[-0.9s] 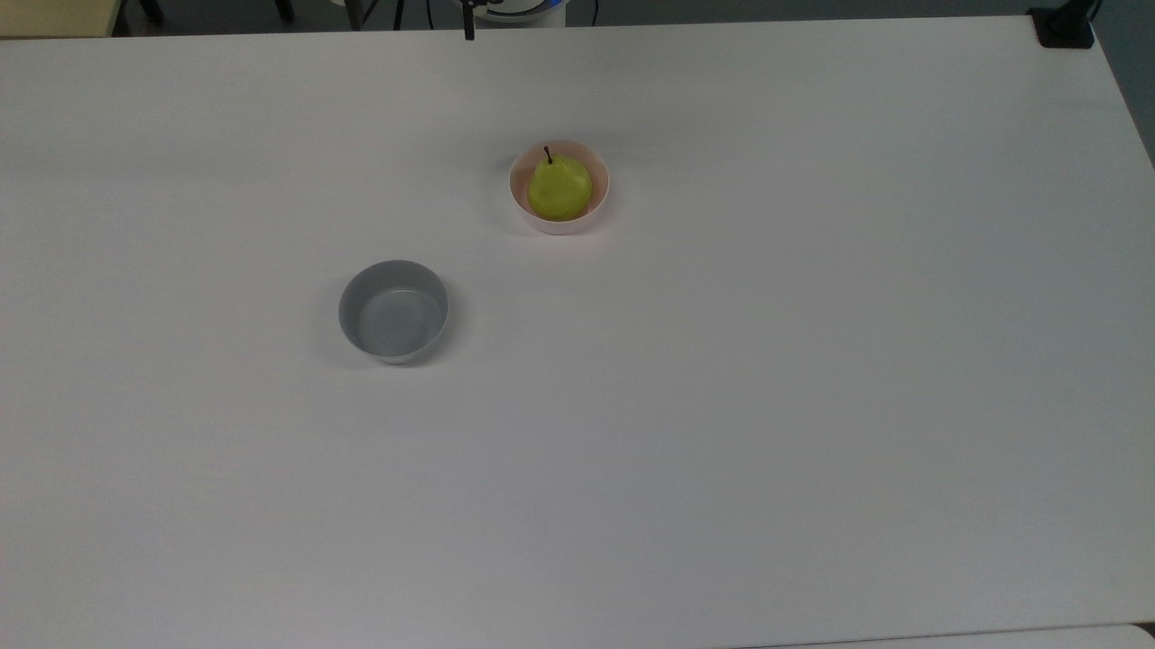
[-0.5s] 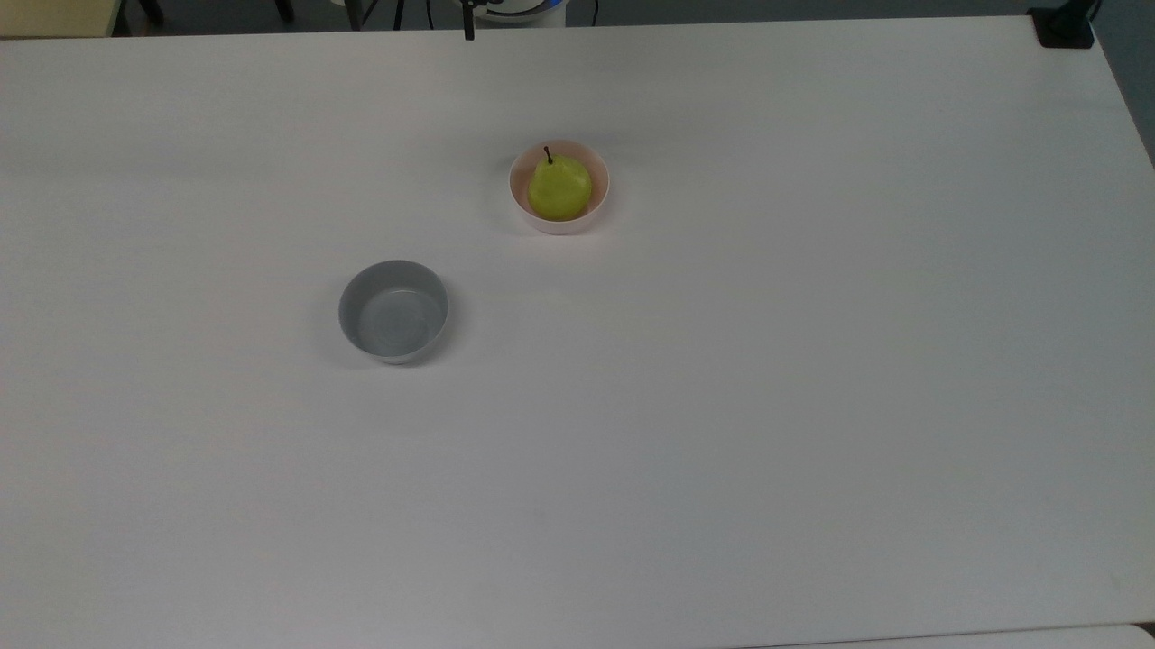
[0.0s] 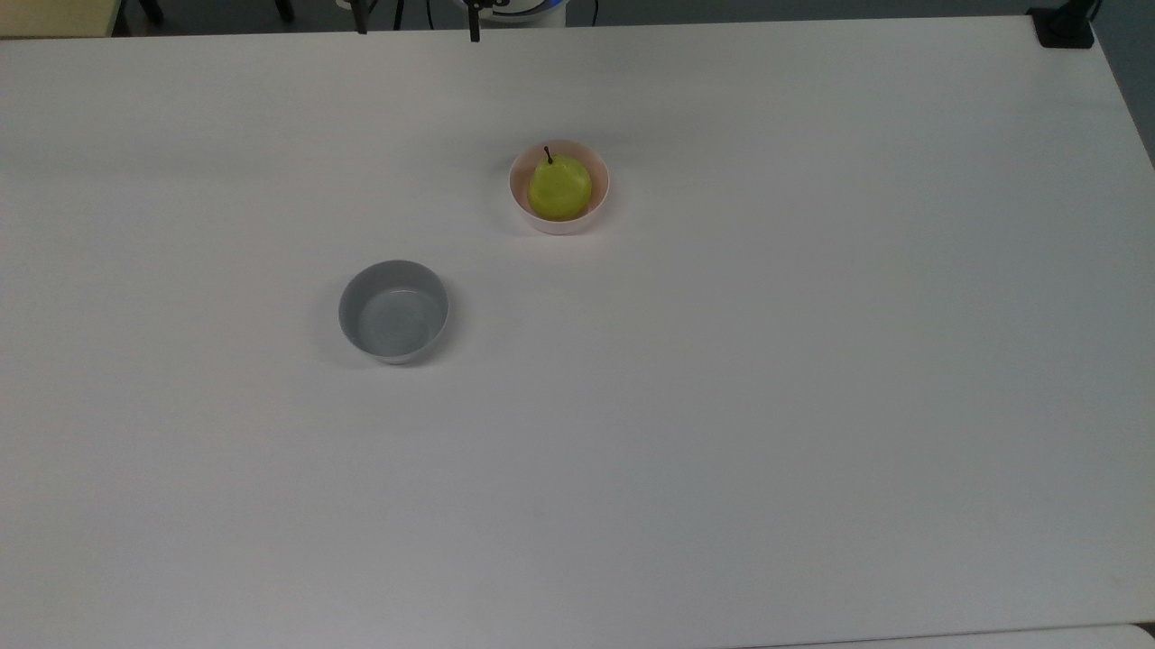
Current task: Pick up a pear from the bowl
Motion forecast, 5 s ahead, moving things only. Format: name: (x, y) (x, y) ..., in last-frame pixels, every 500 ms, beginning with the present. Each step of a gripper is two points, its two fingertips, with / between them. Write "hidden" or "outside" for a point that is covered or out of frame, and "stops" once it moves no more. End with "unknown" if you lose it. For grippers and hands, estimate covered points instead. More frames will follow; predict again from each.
green pear: (559, 187) (559, 187) (559, 187) (559, 187) (564, 184) (565, 184) (557, 156) (485, 147) (379, 183) (374, 193) (374, 193)
gripper: (368, 26)/(469, 31) (412, 51)/(505, 34) (499, 132)/(571, 98) (529, 171)/(592, 136) (542, 197)/(597, 165) (547, 197)/(593, 169) (537, 158)/(589, 131) (457, 145)/(520, 138) (350, 180)/(411, 183) (339, 194)/(410, 197) (334, 149)/(421, 153)

